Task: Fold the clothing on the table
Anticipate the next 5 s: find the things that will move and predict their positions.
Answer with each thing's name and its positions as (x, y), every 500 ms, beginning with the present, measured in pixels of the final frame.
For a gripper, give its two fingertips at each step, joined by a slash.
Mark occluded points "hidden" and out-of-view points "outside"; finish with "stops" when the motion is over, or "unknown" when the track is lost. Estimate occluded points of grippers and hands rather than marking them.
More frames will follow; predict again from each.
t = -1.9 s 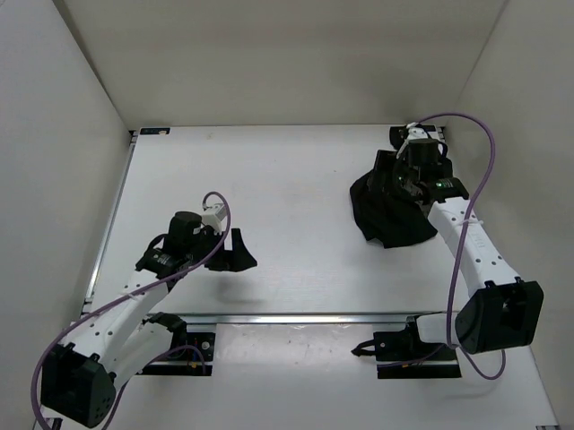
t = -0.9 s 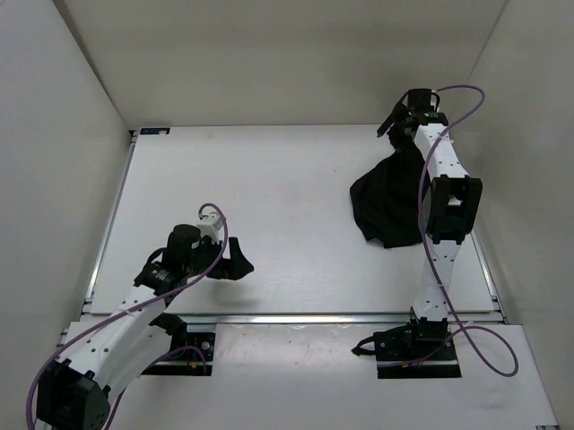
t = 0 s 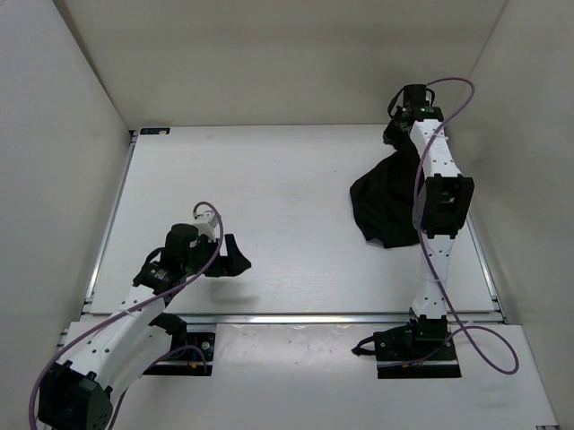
black pleated skirt: (400, 195) (400, 195) (400, 195) (400, 193) (398, 193) (397, 193) (392, 182) (330, 200) (282, 235) (266, 268) (262, 276)
robot's left gripper: (227, 263)/(250, 264) (226, 247)/(249, 246) (226, 257)/(248, 255) (222, 258)/(246, 256) (223, 259)/(246, 258) (224, 259)/(247, 258) (223, 260)/(247, 259) (194, 167)/(218, 164) (209, 225)/(235, 224) (207, 250)/(231, 246) (215, 261)/(236, 258)
robot's right gripper: (385, 141)/(385, 141) (364, 123)/(367, 125) (391, 159)/(399, 165) (386, 161)/(386, 162) (374, 152)/(379, 155) (379, 144)/(388, 149) (377, 159)/(377, 159) (308, 141)/(308, 141) (353, 237)/(365, 236) (337, 236)/(350, 235) (330, 232)/(341, 231)

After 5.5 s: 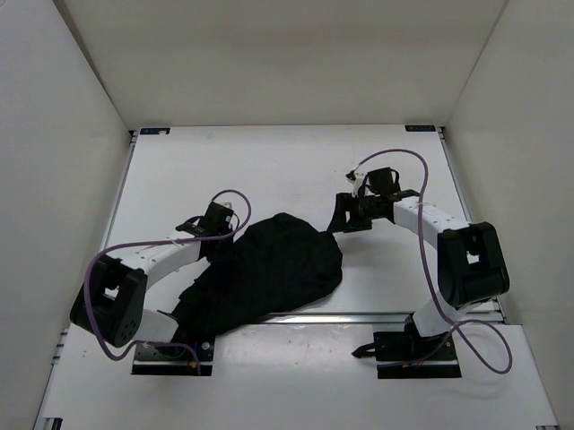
black pleated skirt: (262, 276) (278, 214) (294, 153) (290, 214) (290, 124) (280, 194) (276, 208) (276, 208) (276, 208) (277, 208) (289, 218)
robot's left gripper: (229, 259)/(229, 259) (237, 215)/(237, 215) (218, 141)/(218, 141) (223, 137)/(223, 137) (223, 104)/(223, 104) (233, 255)/(247, 251) (221, 262)/(238, 255) (236, 267)/(240, 266) (239, 266)/(239, 266) (232, 262)/(232, 262) (233, 264)/(233, 264)
robot's right gripper: (328, 231)/(340, 230) (323, 212)/(323, 212) (367, 144)/(367, 144) (352, 130)/(352, 130) (352, 89)/(352, 89) (345, 245)/(354, 247) (333, 247)/(344, 250) (325, 239)/(333, 242) (324, 248)/(335, 249) (331, 246)/(331, 246) (355, 263)/(355, 263)

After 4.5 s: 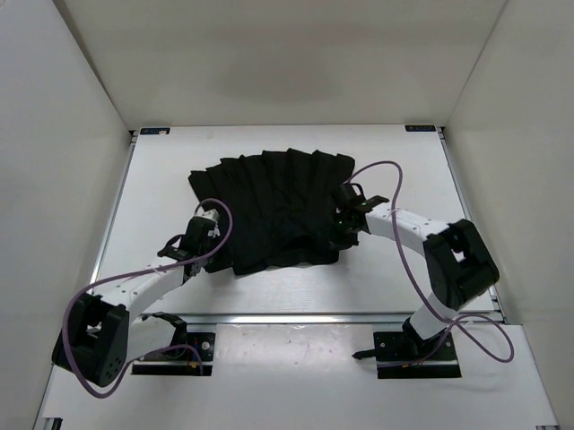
black pleated skirt: (276, 208) (289, 217) (293, 230) (293, 230) (295, 208) (295, 186) (292, 199) (292, 241) (289, 227) (287, 218) (288, 217)
robot's left gripper: (233, 262)/(233, 262) (232, 262)/(232, 262) (230, 277)/(239, 275) (232, 282)/(243, 278) (242, 281)/(242, 281) (238, 108)/(238, 108) (234, 272)/(234, 272) (230, 295)/(230, 295) (227, 234)/(227, 234) (205, 203)/(215, 193) (212, 236)/(224, 228)
robot's right gripper: (331, 248)/(331, 248) (355, 260)/(355, 260) (353, 279)/(356, 281) (347, 283)/(351, 285) (346, 283)/(347, 283) (347, 106)/(347, 106) (346, 270)/(346, 270) (353, 300)/(354, 301) (347, 239)/(348, 239) (365, 187)/(374, 196) (344, 224)/(356, 235)

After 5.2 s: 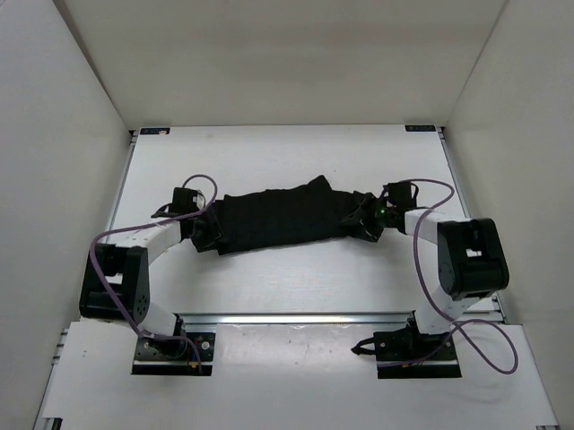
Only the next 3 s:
black pleated skirt: (289, 217) (317, 217) (302, 222) (299, 224) (295, 226) stops
robot's left gripper: (216, 246)/(229, 239) (252, 245)/(254, 244) (271, 246)/(273, 246) (266, 249)/(268, 248) (266, 250)/(272, 247) (243, 224)/(248, 218) (237, 216)/(242, 210)
robot's right gripper: (341, 223)/(350, 232) (377, 225)/(377, 225) (316, 201)/(316, 201) (274, 254)/(274, 253) (267, 231)/(278, 227) (286, 225)/(288, 225) (261, 222)/(267, 221)

